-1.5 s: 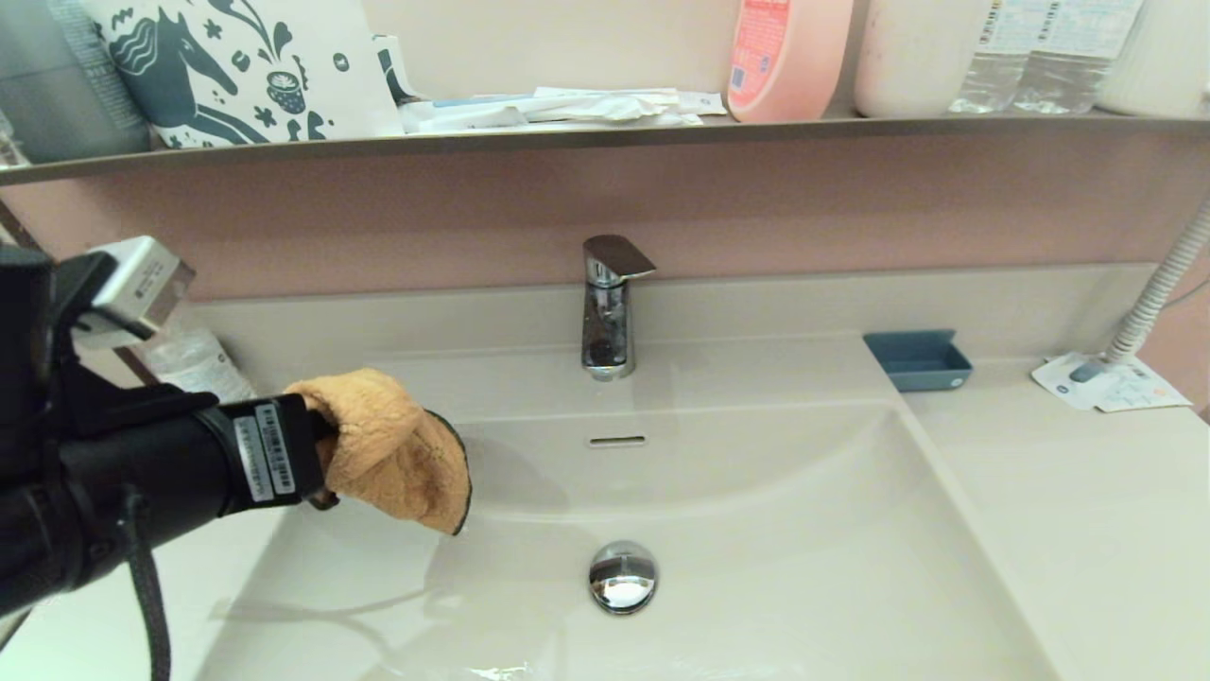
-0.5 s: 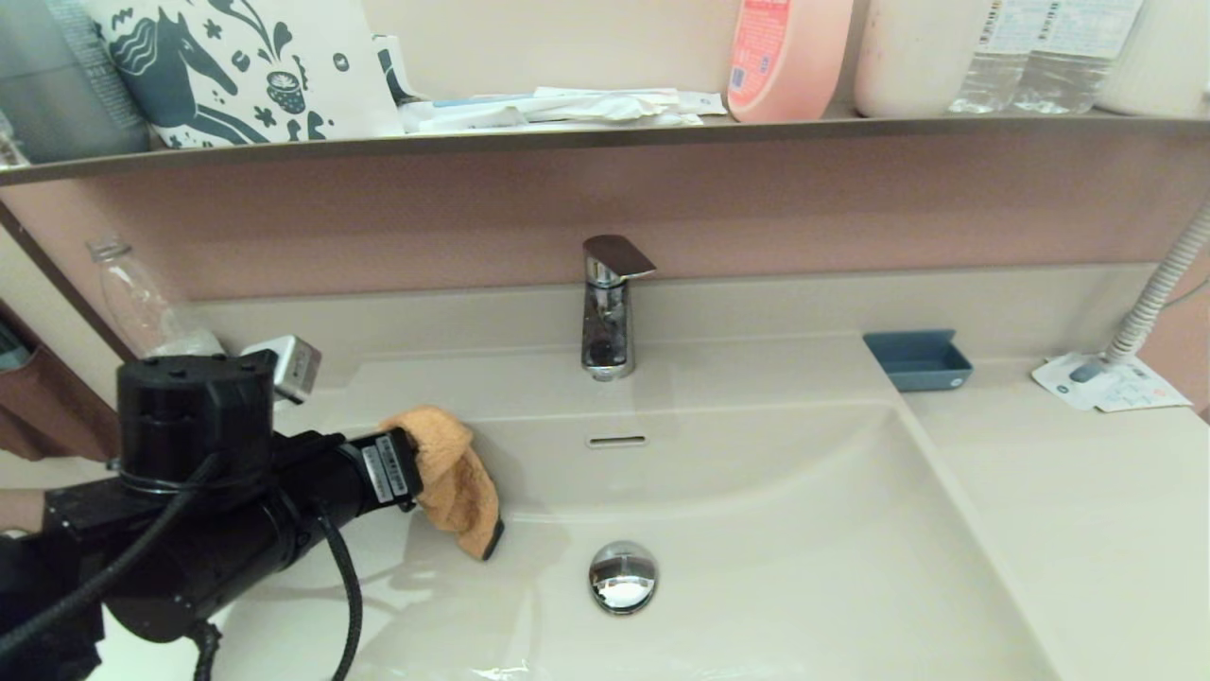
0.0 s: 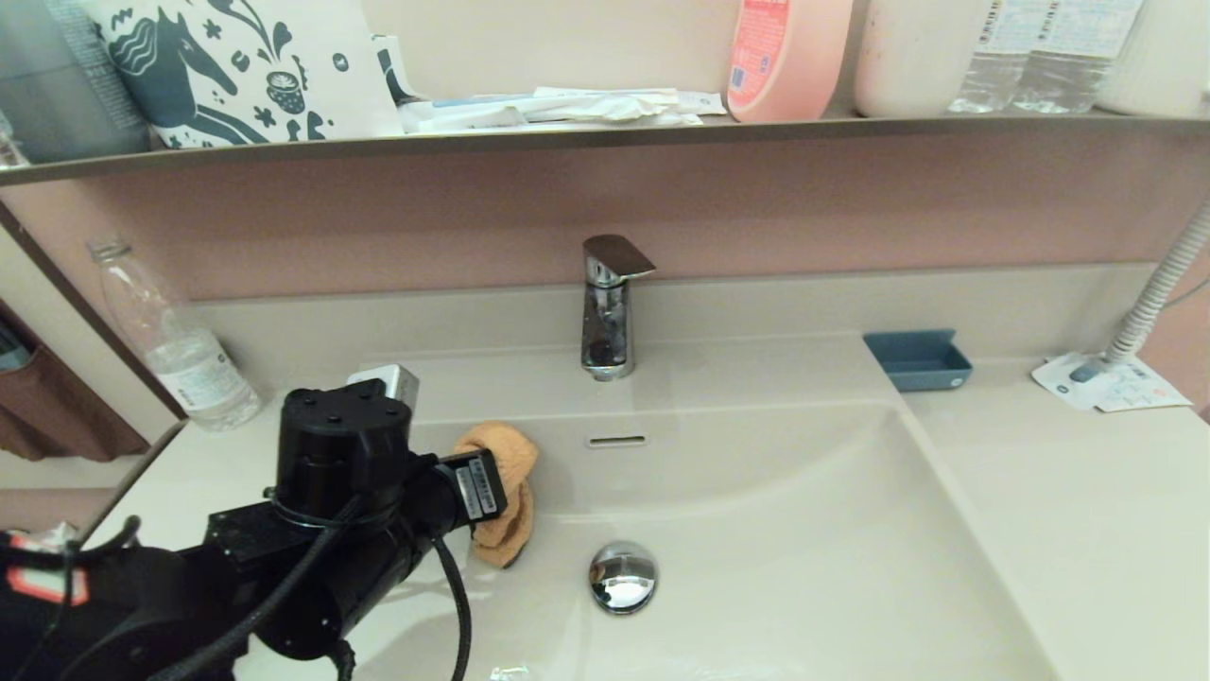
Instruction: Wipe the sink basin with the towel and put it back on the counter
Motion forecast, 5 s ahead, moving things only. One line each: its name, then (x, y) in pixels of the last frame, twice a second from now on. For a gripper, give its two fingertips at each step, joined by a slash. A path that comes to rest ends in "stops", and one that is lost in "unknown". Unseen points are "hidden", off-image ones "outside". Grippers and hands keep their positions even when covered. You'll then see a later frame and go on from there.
orange towel: (493, 494) (535, 490) (577, 487) (587, 487) (532, 494) (443, 457) (350, 384) (370, 401) (386, 403) (421, 398) (457, 393)
robot's left gripper: (476, 459)/(478, 458) (524, 455)/(526, 455) (573, 443)/(575, 442) (597, 440)/(600, 440) (504, 461)/(506, 461) (394, 435)/(397, 435) (305, 326)/(308, 325) (334, 343)/(337, 342) (378, 353)/(380, 353) (440, 386)/(442, 385) (494, 390)/(496, 390)

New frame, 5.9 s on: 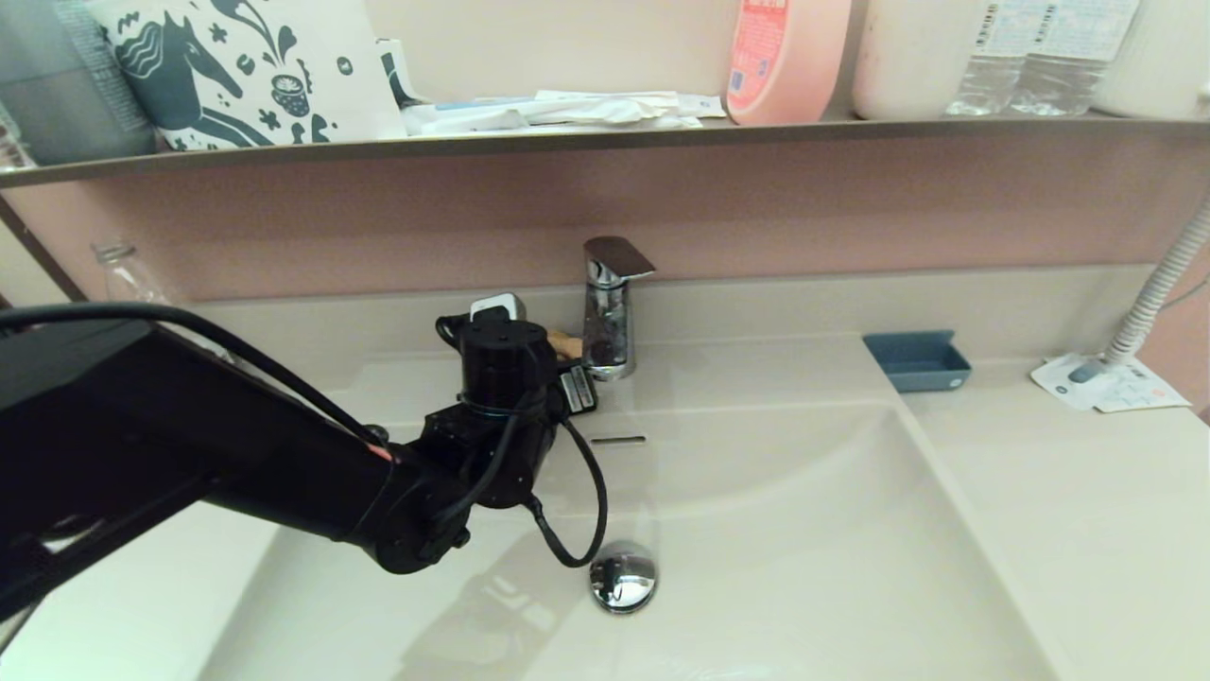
orange towel: (526, 384) (451, 394) (390, 399) (432, 397) (450, 401) (468, 405) (435, 420) (314, 417) (147, 406) (105, 467) (164, 515)
robot's left gripper: (563, 389)/(565, 389) (467, 399)/(469, 399) (398, 395)/(400, 395) (469, 394)/(471, 393) (570, 394)/(572, 394) (549, 411)/(551, 411) (424, 403)/(426, 403) (307, 364)/(311, 363) (61, 351)/(66, 350) (38, 435)/(42, 434) (129, 505)/(132, 504)

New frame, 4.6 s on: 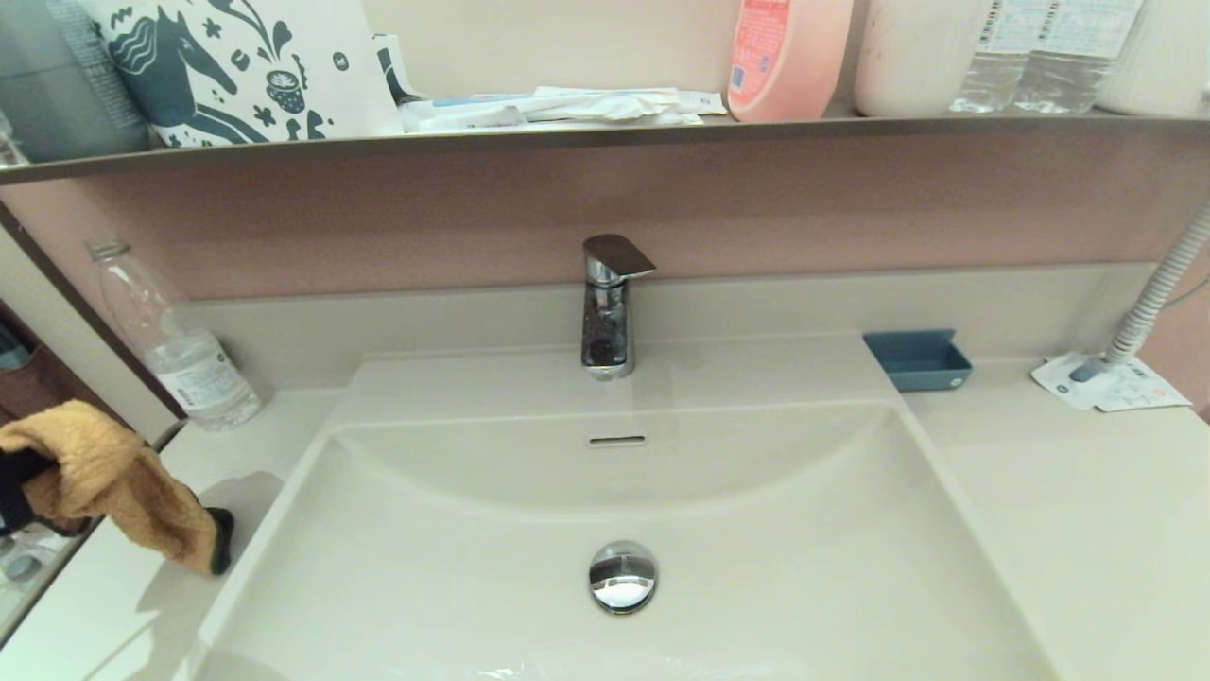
orange towel: (113, 484) (176, 522) (240, 493) (279, 449) (298, 427) (283, 434) (256, 446) (275, 432) (293, 412) (292, 407) (255, 443)
robot's left gripper: (56, 454)/(60, 454) (145, 512)/(148, 511) (242, 494)/(244, 494) (322, 452)/(324, 451) (333, 432)/(335, 432) (289, 438)/(291, 438) (231, 462)/(234, 461) (270, 475)/(272, 475) (295, 425)/(297, 424) (294, 410)/(296, 410) (246, 470)/(248, 470)

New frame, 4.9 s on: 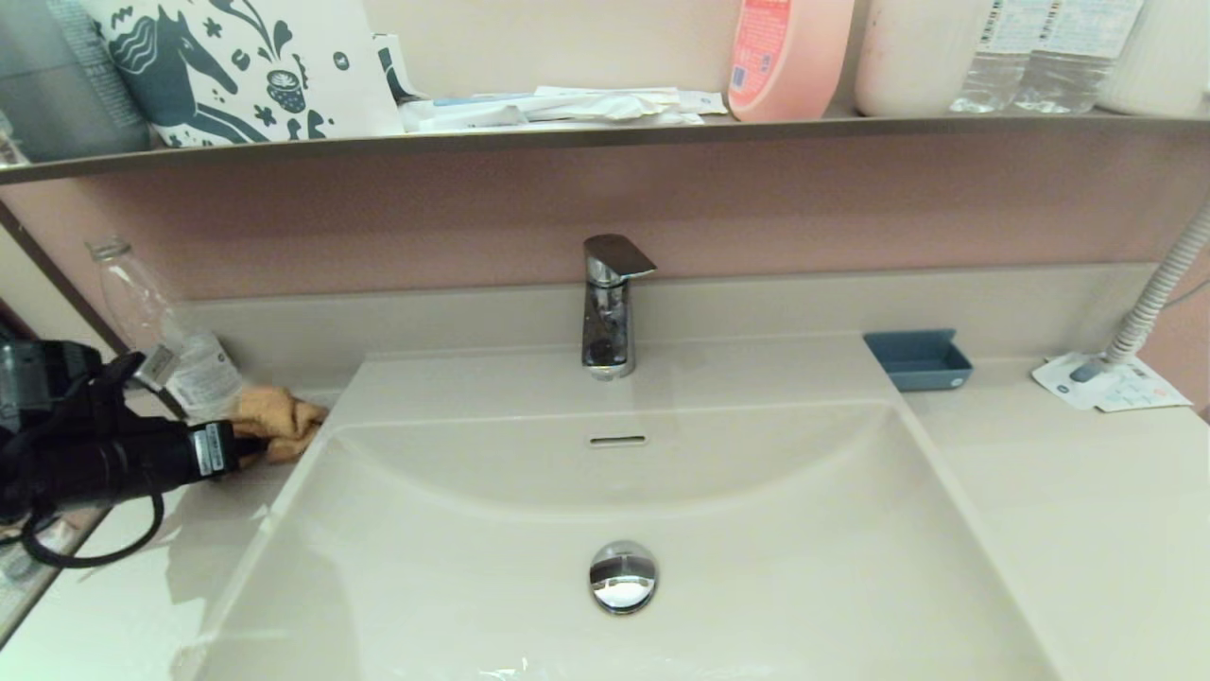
orange towel: (274, 426) (204, 488) (180, 484) (199, 458) (169, 480) (95, 538) (66, 569) (113, 566) (185, 529) (205, 495) (191, 472)
robot's left gripper: (261, 450)/(263, 450) (177, 533)/(180, 533) (168, 507)/(170, 506) (203, 465)/(205, 465) (164, 519)/(166, 518) (58, 609)/(61, 609) (67, 640)/(70, 639) (118, 596)/(121, 595) (197, 588)/(199, 588) (269, 502)/(271, 502) (235, 467)/(237, 466)

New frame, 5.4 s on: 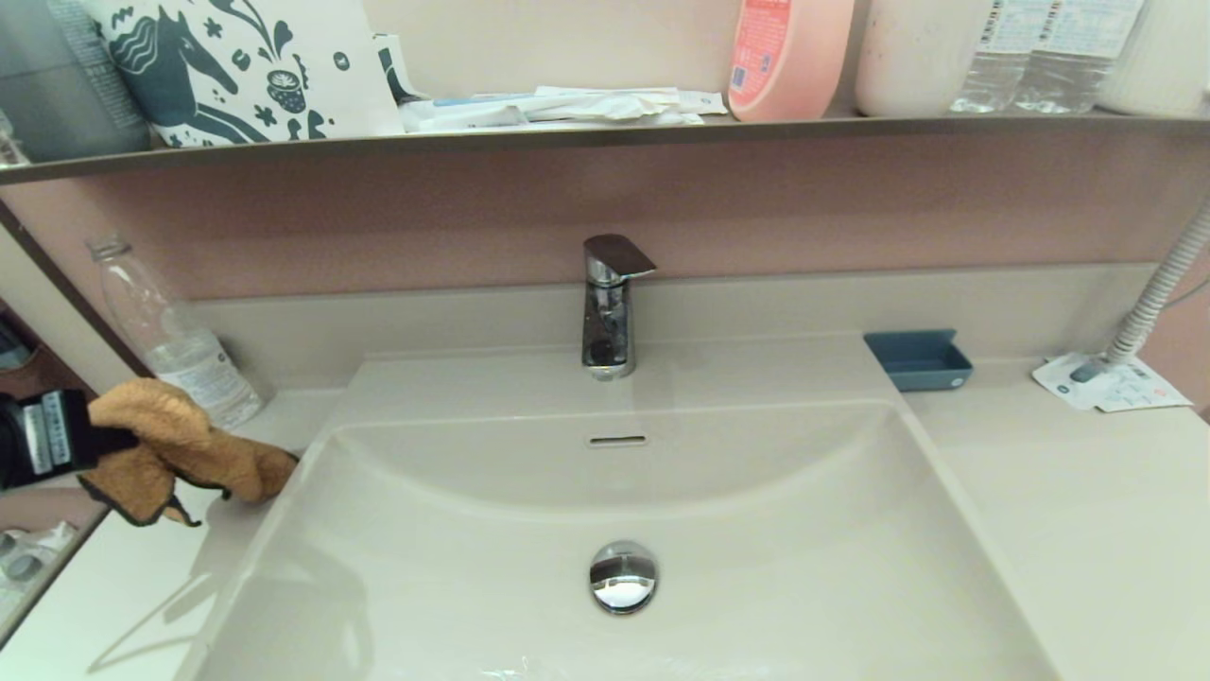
orange towel: (180, 454) (135, 522) (90, 590) (76, 630) stops
robot's left gripper: (132, 447)/(135, 446) outside outside outside outside/(8, 588) (79, 512)/(181, 488) (200, 491)/(202, 491) (41, 584)/(43, 584) outside outside outside

